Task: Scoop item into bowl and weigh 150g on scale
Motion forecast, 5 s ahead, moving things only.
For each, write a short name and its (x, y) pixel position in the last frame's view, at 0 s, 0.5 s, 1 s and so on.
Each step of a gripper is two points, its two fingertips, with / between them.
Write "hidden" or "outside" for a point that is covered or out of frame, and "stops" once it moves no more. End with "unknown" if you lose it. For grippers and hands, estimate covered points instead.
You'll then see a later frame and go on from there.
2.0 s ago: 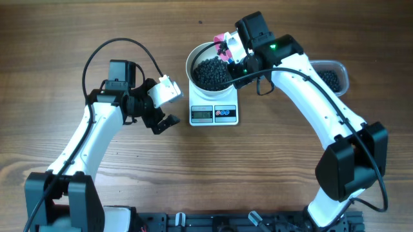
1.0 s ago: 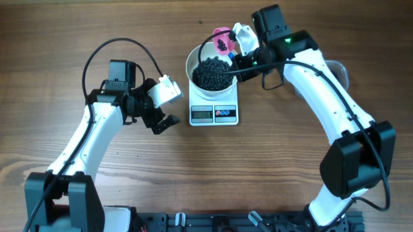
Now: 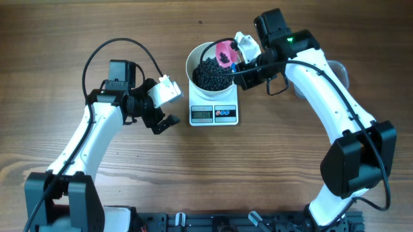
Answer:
pink scoop with blue handle: (228, 56) (221, 63) (216, 63) (219, 62) (225, 56) (227, 56) (222, 59) (236, 48) (285, 34) (326, 41) (320, 60)
robot's right gripper: (236, 81)/(236, 81) (234, 85)/(234, 84) (232, 85)/(233, 84) (230, 85)/(231, 84) (234, 81)/(235, 81) (236, 80)/(237, 80) (236, 82)/(237, 82) (240, 77)/(241, 76) (287, 53)/(288, 53) (324, 76)/(324, 76) (318, 83)/(318, 84)

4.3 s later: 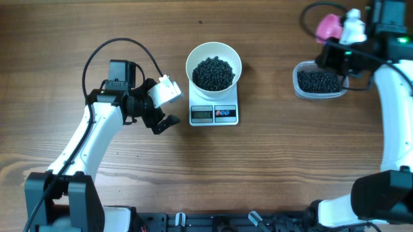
pink scoop with blue handle: (328, 34) (322, 52) (316, 71) (312, 86) stops
robot's right gripper: (318, 61)/(319, 61) (320, 79)/(320, 80) (313, 78)/(316, 83) (305, 77)/(313, 93) (311, 86)/(323, 109) (336, 102)/(358, 128) (329, 126)/(351, 154) (353, 84)/(394, 96) (317, 110)/(355, 111) (305, 116)/(338, 118) (304, 117)/(337, 118)

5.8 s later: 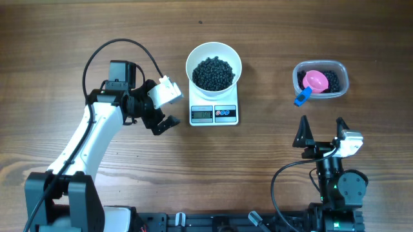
robot's left gripper: (166, 96)/(178, 122) (160, 94)/(176, 122) (141, 101)/(172, 122) (124, 119)/(159, 129) stops

